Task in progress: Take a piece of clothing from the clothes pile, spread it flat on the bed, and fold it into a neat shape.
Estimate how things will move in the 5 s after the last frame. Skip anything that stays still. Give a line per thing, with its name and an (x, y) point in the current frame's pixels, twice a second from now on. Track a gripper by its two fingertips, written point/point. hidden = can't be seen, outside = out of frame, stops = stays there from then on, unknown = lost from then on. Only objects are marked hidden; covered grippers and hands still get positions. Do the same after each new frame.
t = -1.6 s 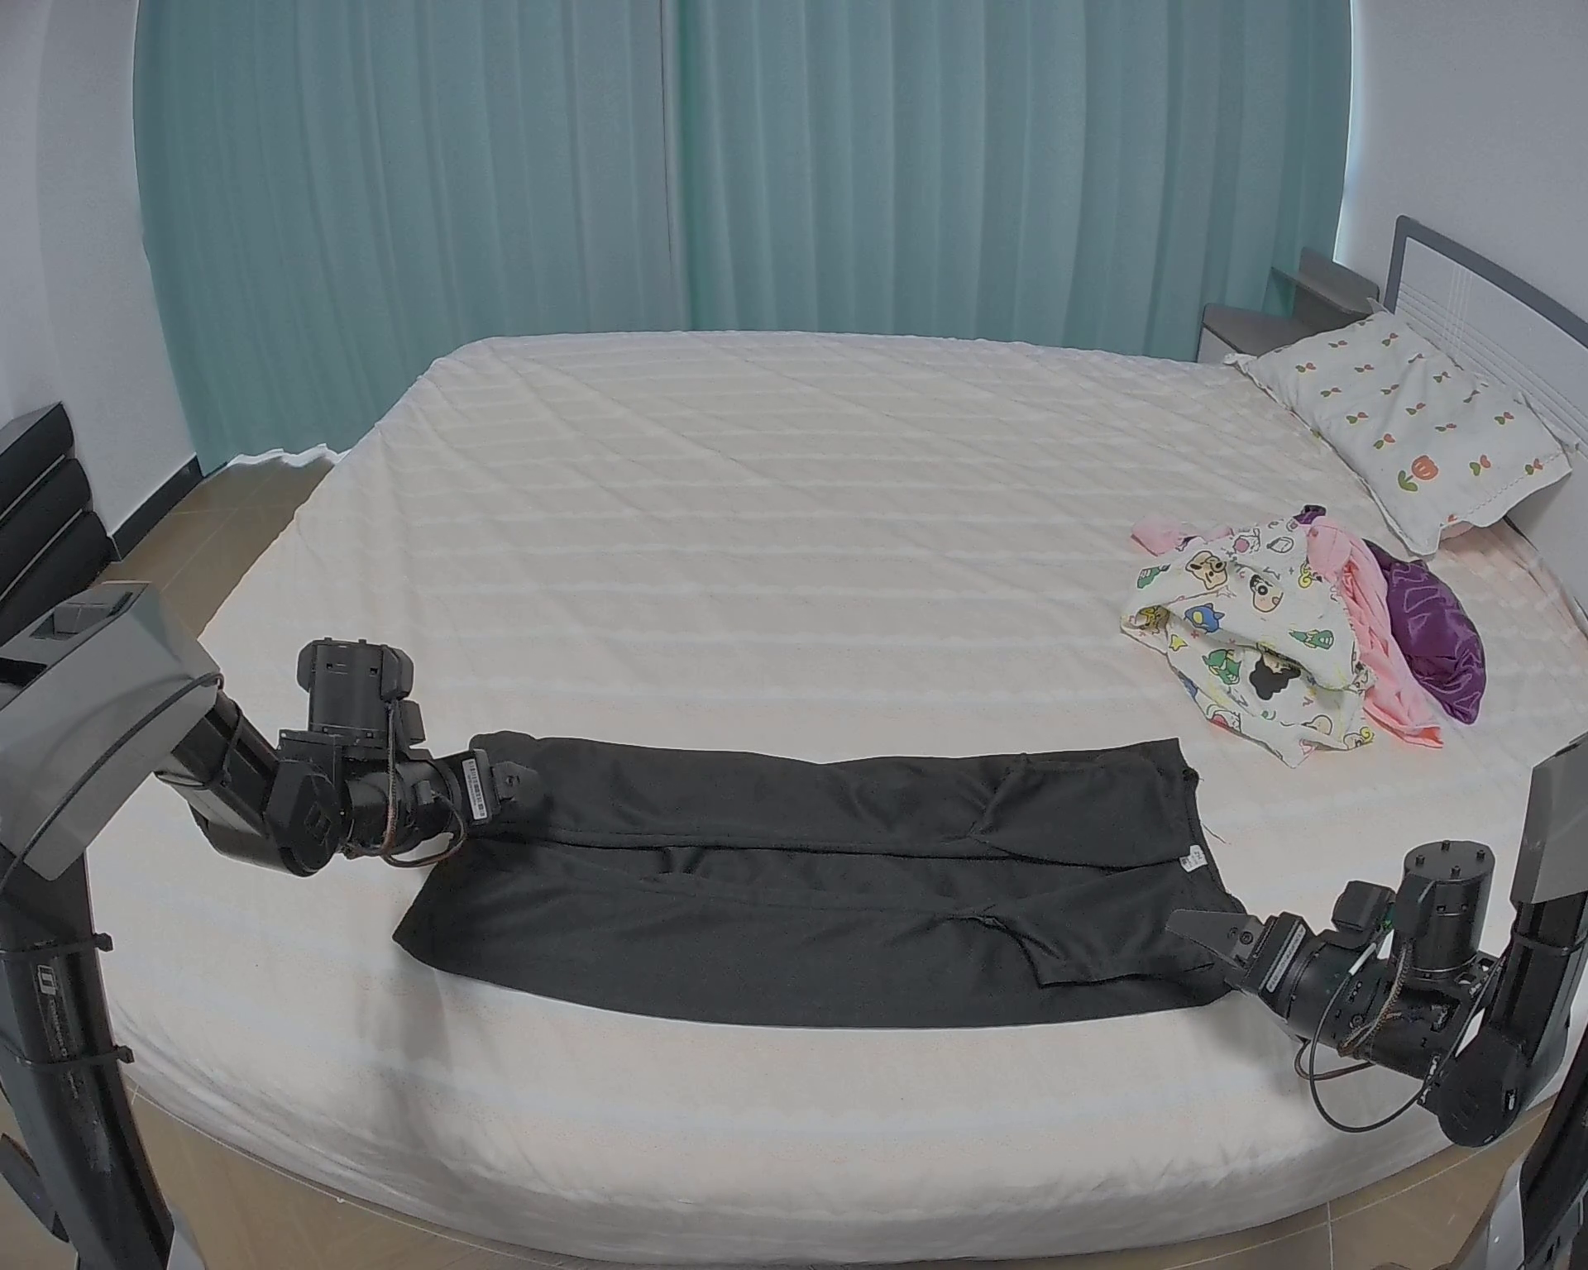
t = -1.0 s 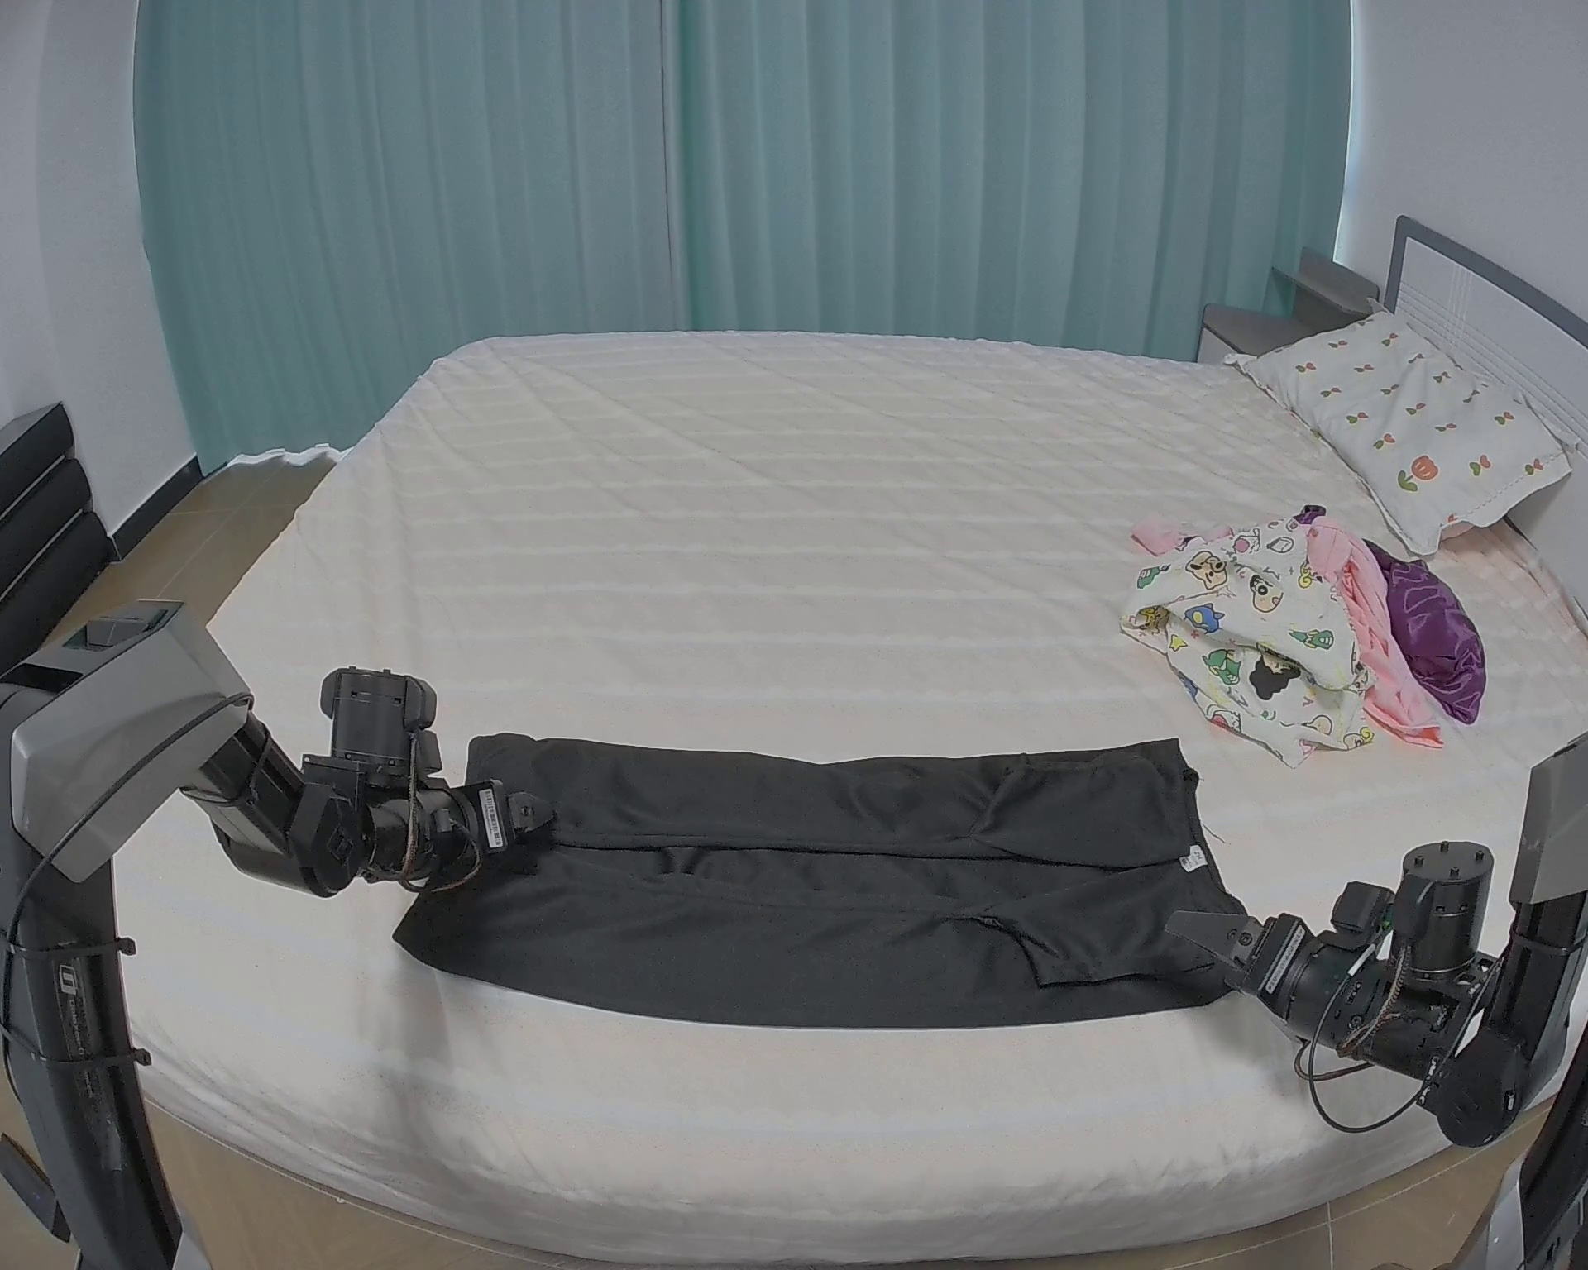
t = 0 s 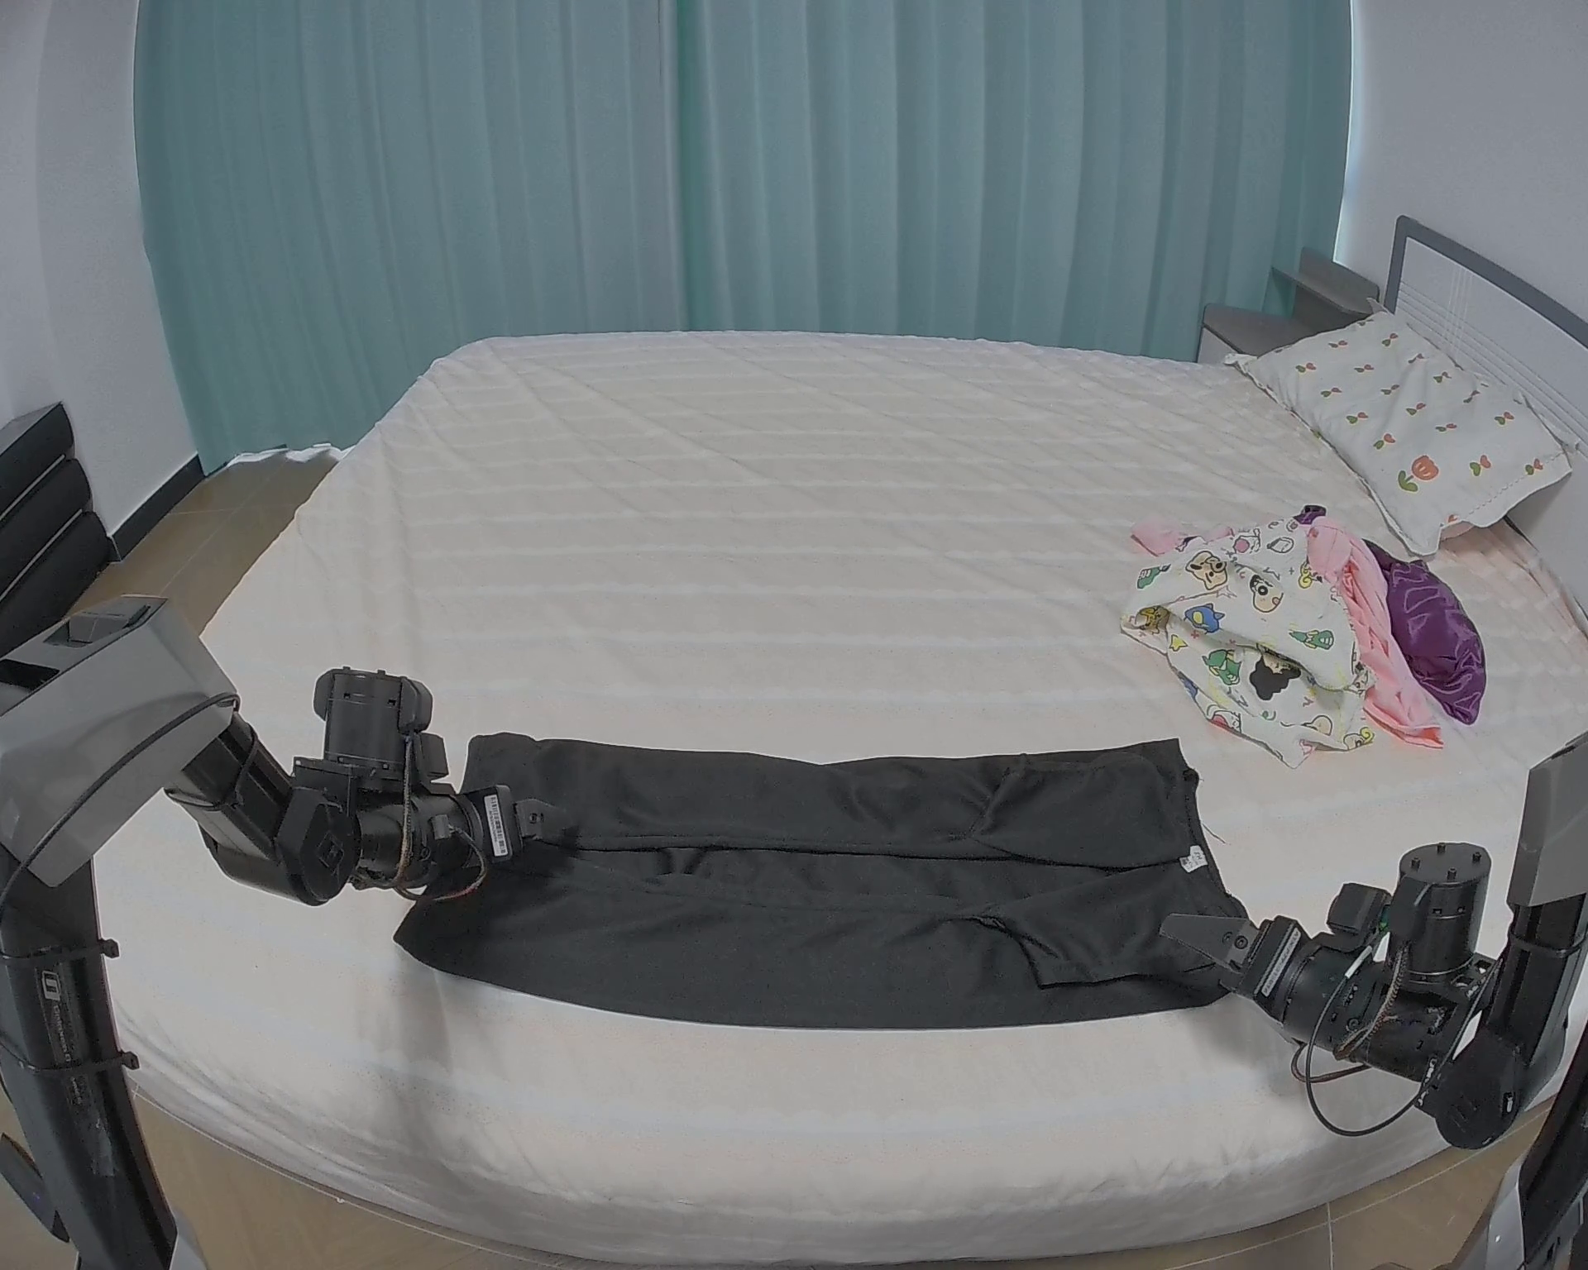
black trousers: (831, 883) (815, 881) (799, 879) (776, 878) (742, 878) (769, 883) (819, 881) (799, 881) (794, 895) (781, 902) (725, 904)
robot's left gripper: (470, 841)/(566, 821) (496, 840)/(528, 833) (475, 822)/(483, 820) (396, 797)/(403, 794) (379, 783)/(386, 780) (484, 791)/(492, 789) (604, 797)/(613, 794) (687, 770)/(697, 766) (767, 773)/(777, 769) (810, 795)/(821, 791) (817, 798)/(828, 794)

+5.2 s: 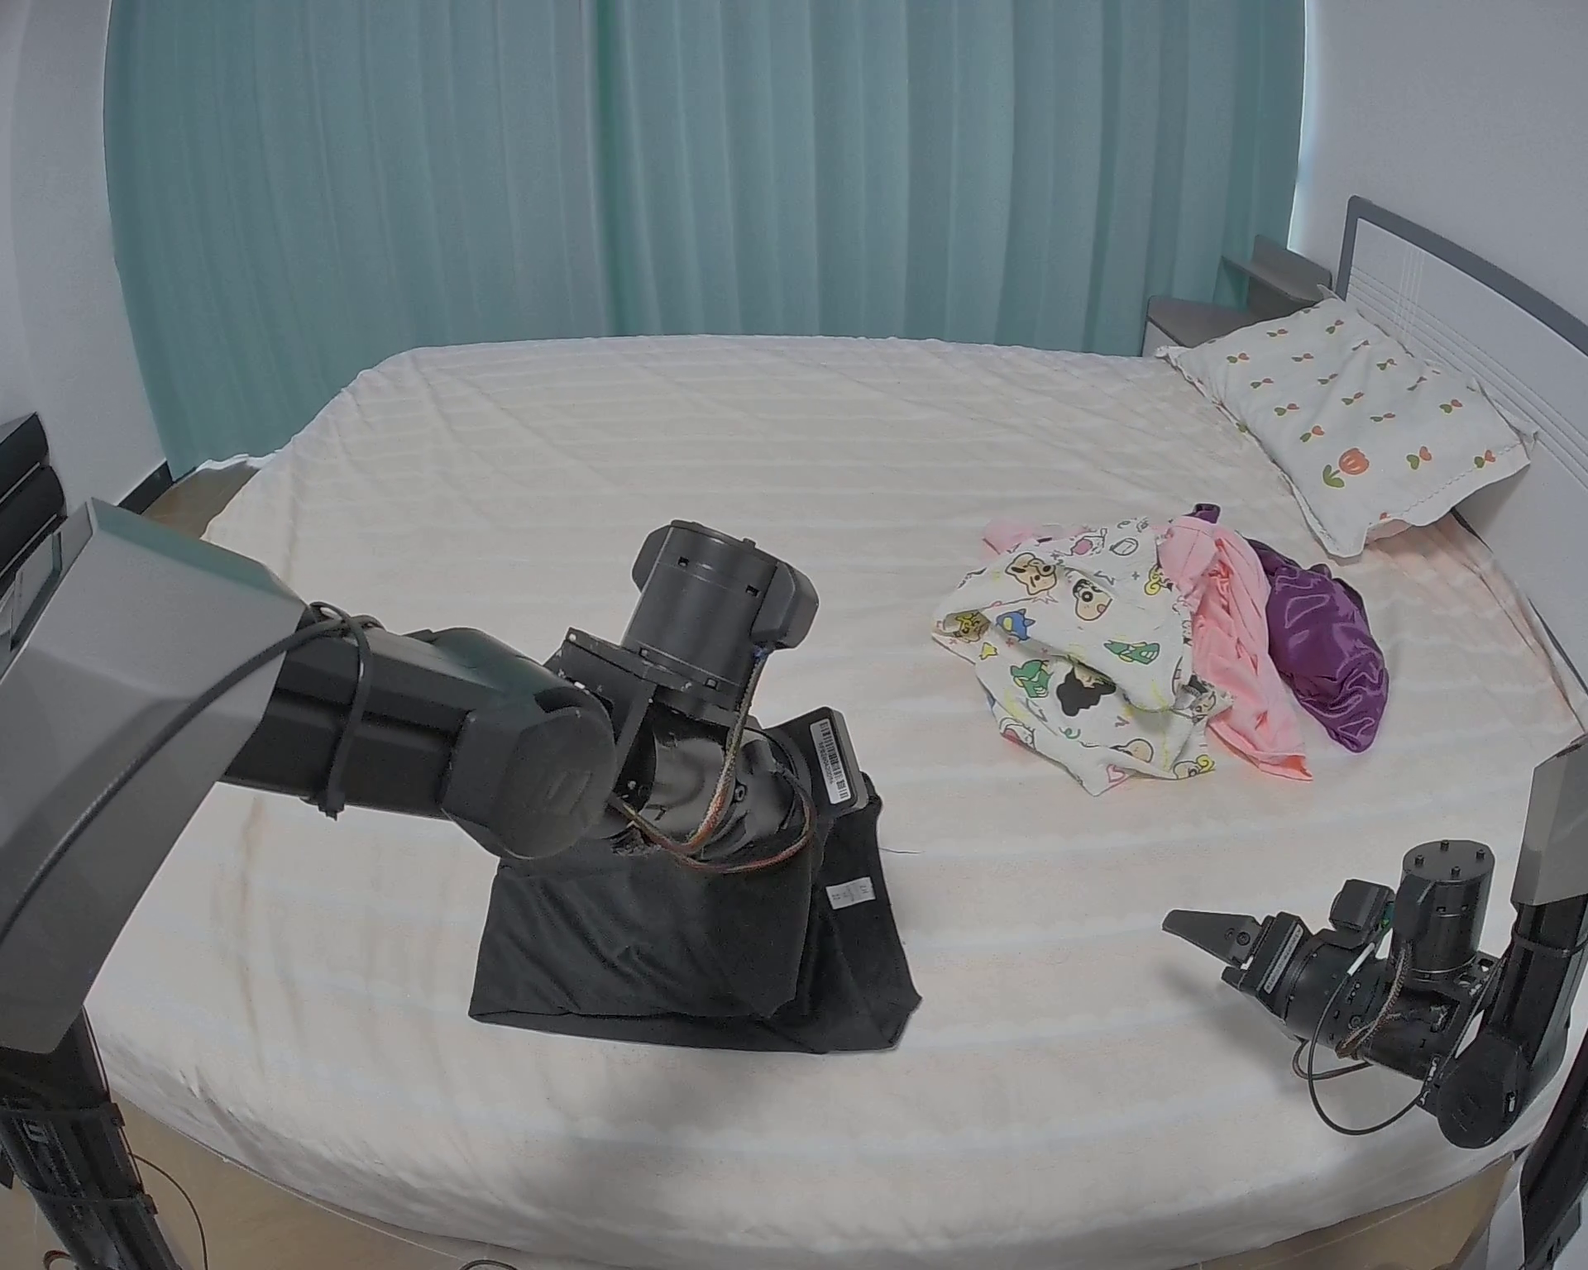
black trousers: (692, 905) (680, 928) (681, 908) (683, 891) (695, 886) (757, 886) (850, 890) (883, 898) stops
robot's left gripper: (819, 801)/(830, 797) (771, 825)/(884, 775) (695, 810)/(814, 723) (590, 914)/(694, 822) (547, 923)/(625, 815) (501, 888)/(562, 771) stops
robot's right gripper: (1174, 912)/(1230, 966) (1174, 914)/(1229, 967) (1174, 915)/(1229, 968) (1172, 917)/(1228, 970) (1124, 914)/(1190, 958) (1006, 905)/(1102, 935) (965, 885)/(1081, 890) (996, 927)/(1112, 925) (1088, 946)/(1199, 946) (1150, 958)/(1256, 963) (1069, 895)/(1180, 903)

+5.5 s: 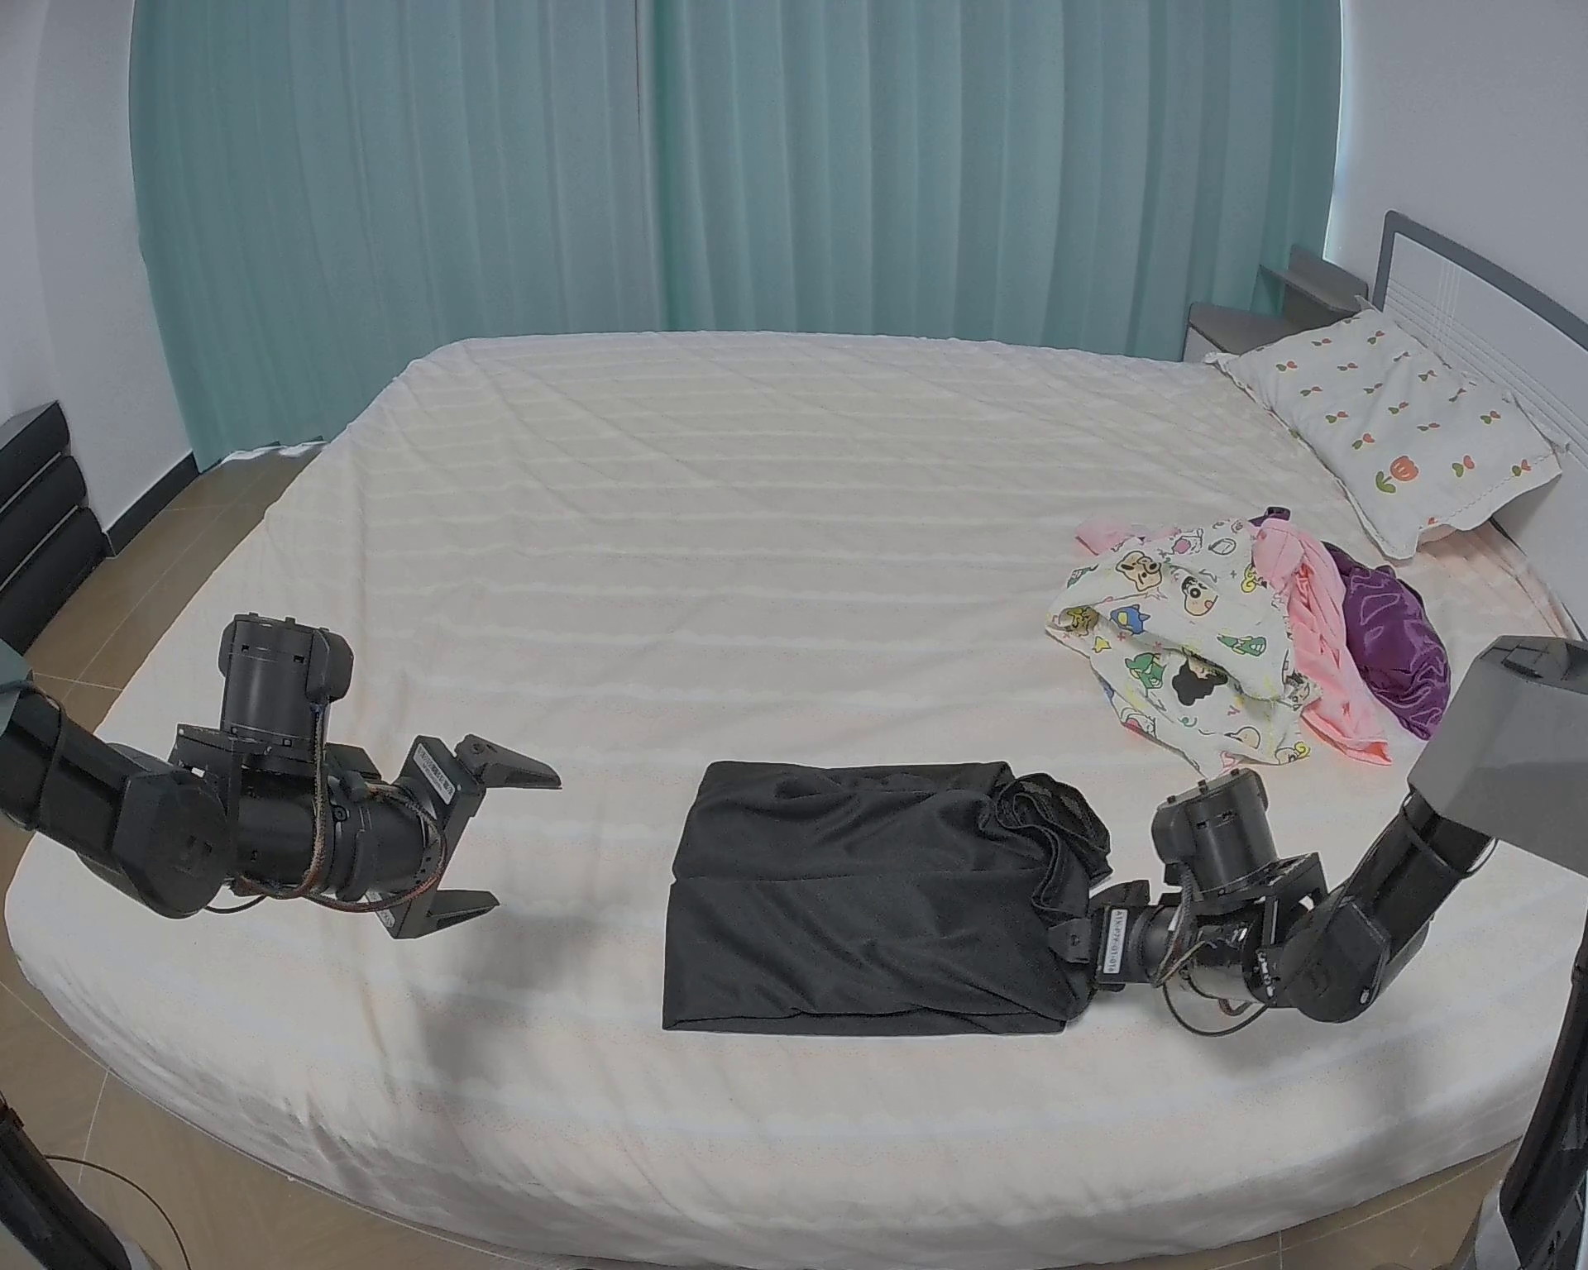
robot's left gripper: (497, 898)/(557, 782) (497, 901)/(558, 785) (499, 903)/(559, 787) (499, 907)/(561, 793) (501, 912)/(562, 798) (502, 912)/(563, 799) (503, 913)/(565, 801) (503, 914)/(565, 801) (505, 918)/(567, 805) (515, 926)/(578, 814) (515, 926)/(578, 814)
robot's right gripper: (1060, 925)/(1169, 932) (1138, 934)/(1241, 948) (1095, 812)/(1192, 851) (946, 758)/(1038, 818) (985, 700)/(1065, 763) (1052, 690)/(1123, 757) (1071, 726)/(1146, 793) (1048, 851)/(1136, 897) (1107, 884)/(1193, 926) (1093, 916)/(1177, 956) (1128, 960)/(1134, 962)

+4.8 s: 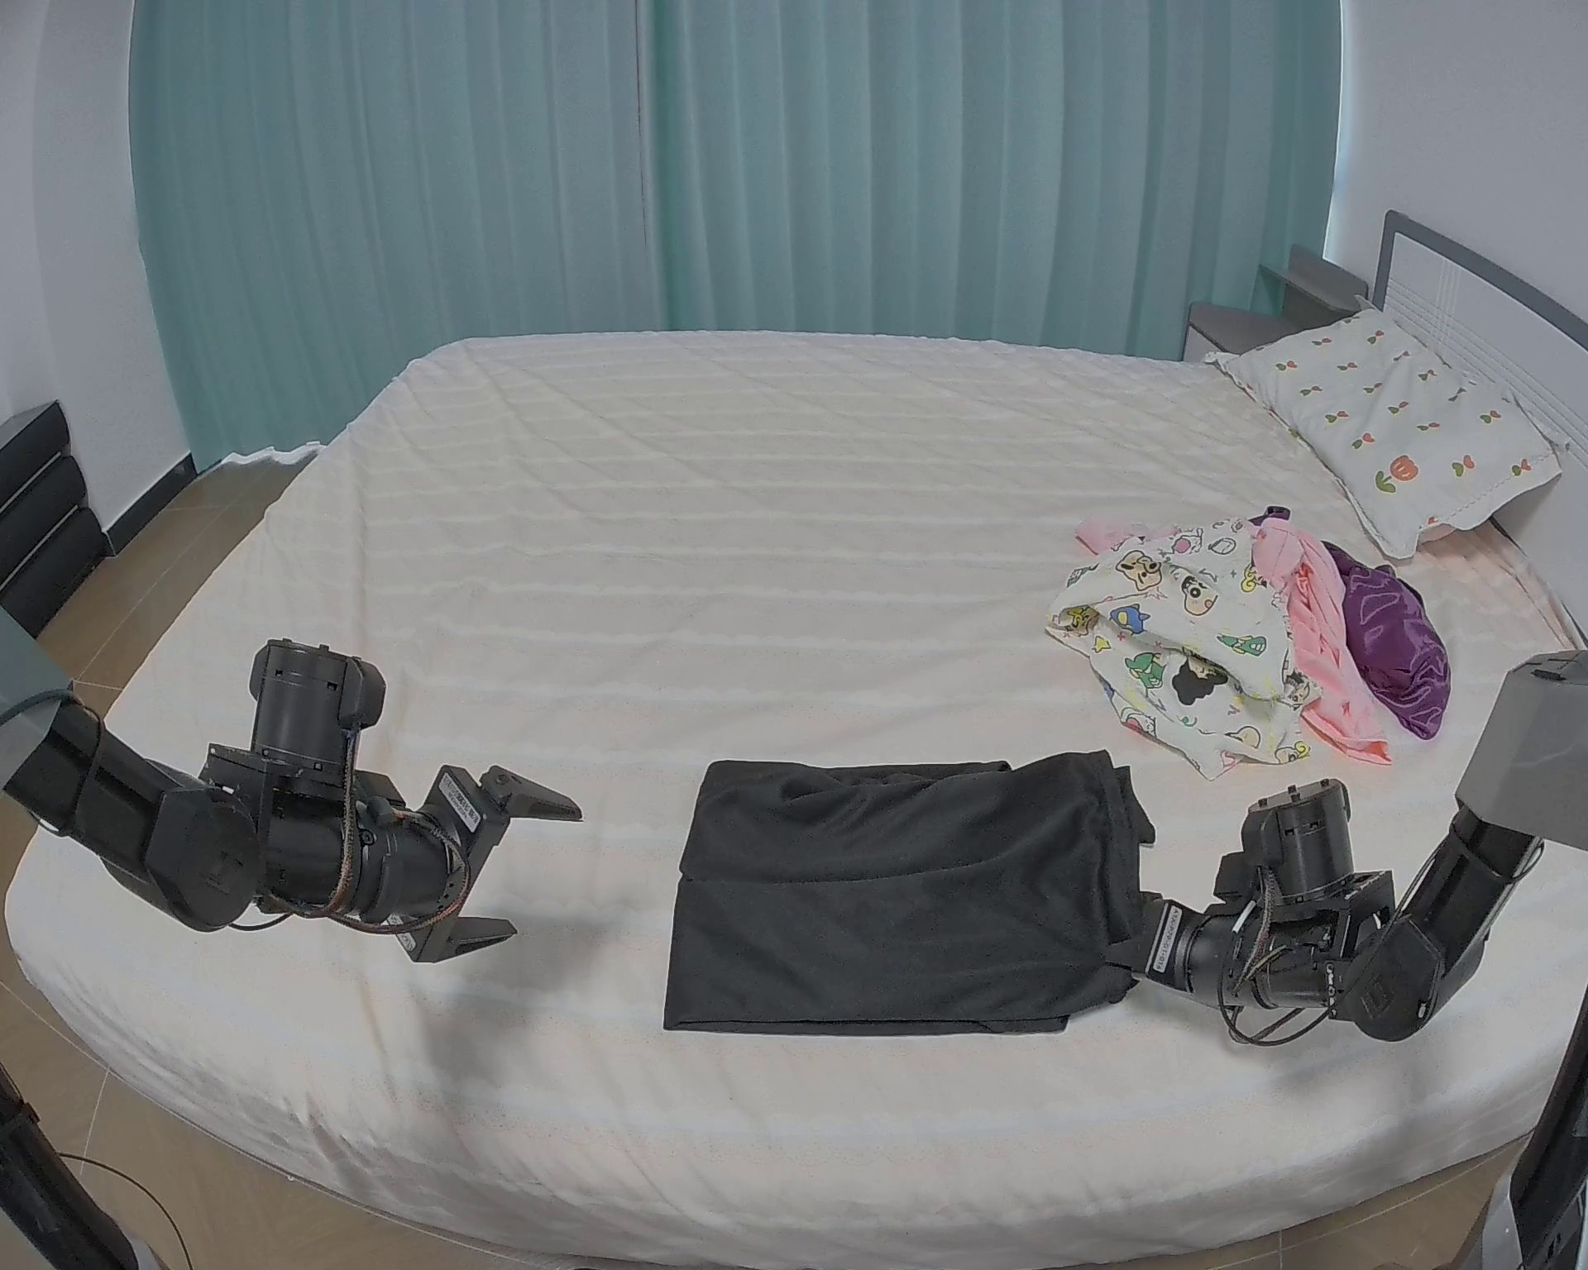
black trousers: (908, 895) (913, 898) (918, 916) (923, 934) stops
robot's left gripper: (515, 926)/(578, 814) (515, 928)/(578, 816) (515, 927)/(578, 816) (515, 932)/(579, 821) (516, 933)/(579, 823) (516, 932)/(580, 821) (516, 932)/(579, 822) (517, 933)/(580, 823) (546, 962)/(617, 855) stops
robot's right gripper: (1113, 945)/(1125, 950) (1128, 964)/(1147, 971) (1104, 819)/(1180, 873) (1065, 744)/(1141, 797) (1077, 779)/(1131, 815) (1124, 784)/(1128, 787) (1140, 778)/(1144, 782) (1118, 735)/(1181, 803) (1119, 845)/(1190, 893) (1039, 878)/(1115, 914) (1143, 857)/(1209, 907)

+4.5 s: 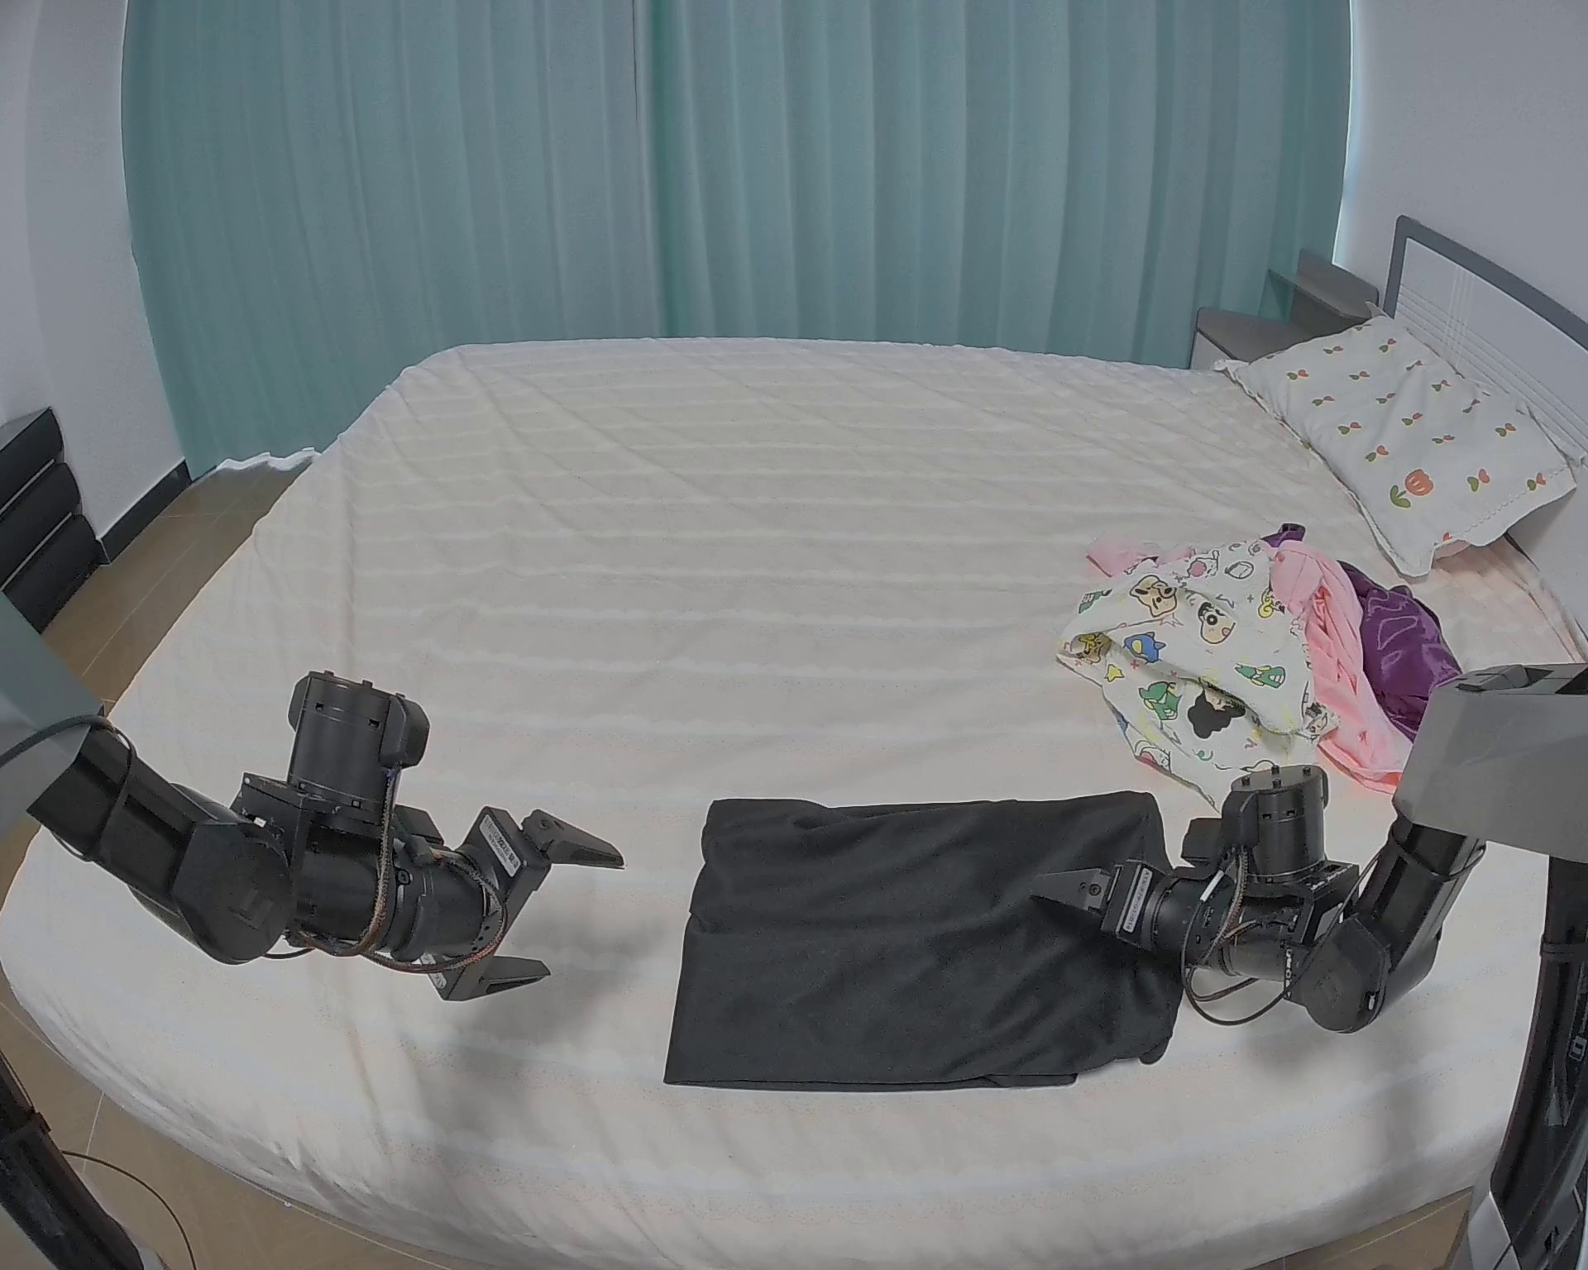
black trousers: (928, 943) (928, 943) (928, 928) (924, 888) (923, 881) (923, 881) (897, 881) (847, 878) (791, 866) (757, 868) (743, 867)
robot's left gripper: (547, 967)/(619, 861) (548, 969)/(620, 863) (554, 979)/(628, 874) (601, 888)/(681, 807) (689, 871)/(787, 831) (753, 862)/(778, 853) (707, 859)/(716, 856) (641, 862)/(649, 857) (577, 855)/(584, 849) (549, 828)/(555, 822) (527, 831)/(534, 825)
robot's right gripper: (1039, 878)/(1115, 914) (1143, 857)/(1209, 907) (1213, 835)/(1259, 905) (1207, 852)/(1254, 919) (1203, 865)/(1250, 926) (1196, 880)/(1244, 941) stops

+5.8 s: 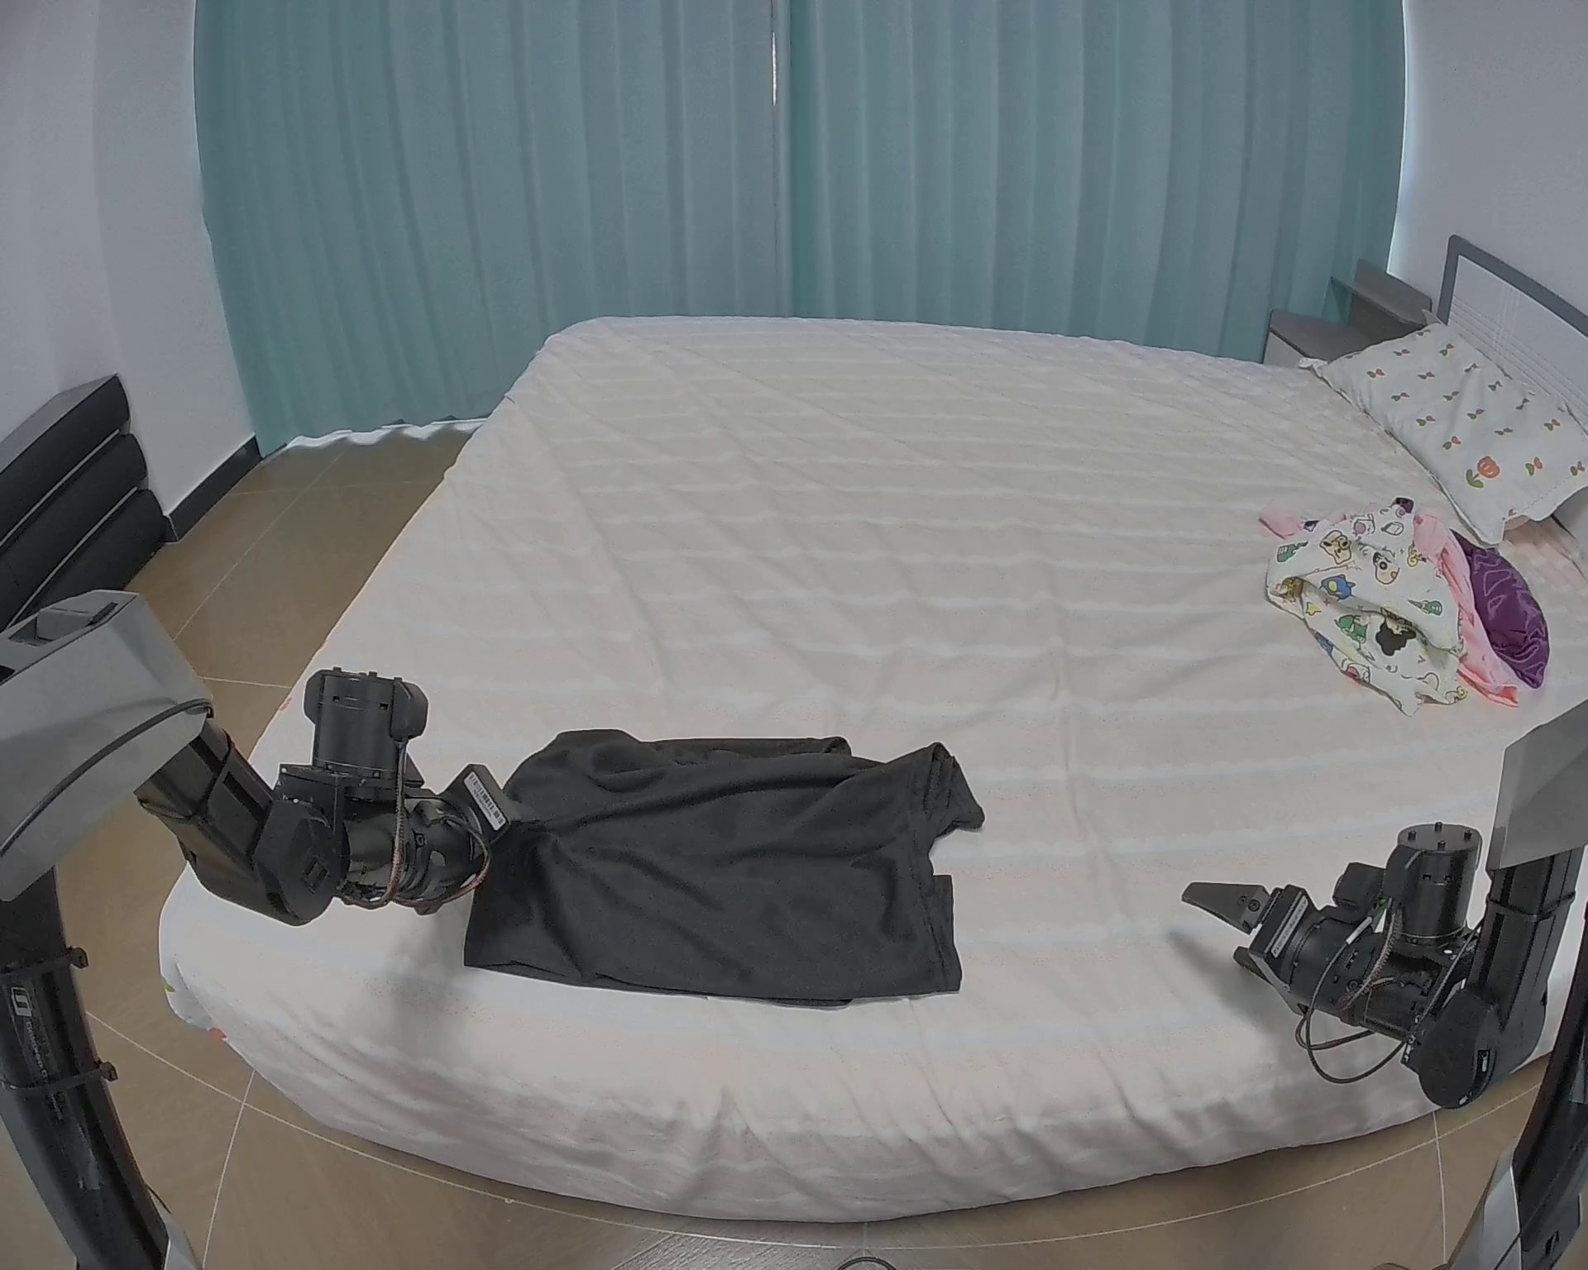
robot's left gripper: (502, 850)/(533, 820) (423, 881)/(487, 795) (411, 929)/(465, 834) (409, 931)/(461, 833) (411, 940)/(465, 843) (416, 939)/(467, 838) (420, 937)/(469, 835) (420, 942)/(470, 840) (420, 944)/(470, 842) (420, 942)/(469, 840) (397, 912)/(445, 804)
robot's right gripper: (1193, 885)/(1241, 945) (1078, 862)/(1138, 911) (879, 878)/(968, 905) (923, 933)/(930, 934) (903, 939)/(993, 953) (918, 790)/(1009, 827) (880, 729)/(969, 777) (916, 730)/(941, 744) (963, 726)/(967, 729) (957, 724)/(984, 742) (996, 674)/(1079, 736)

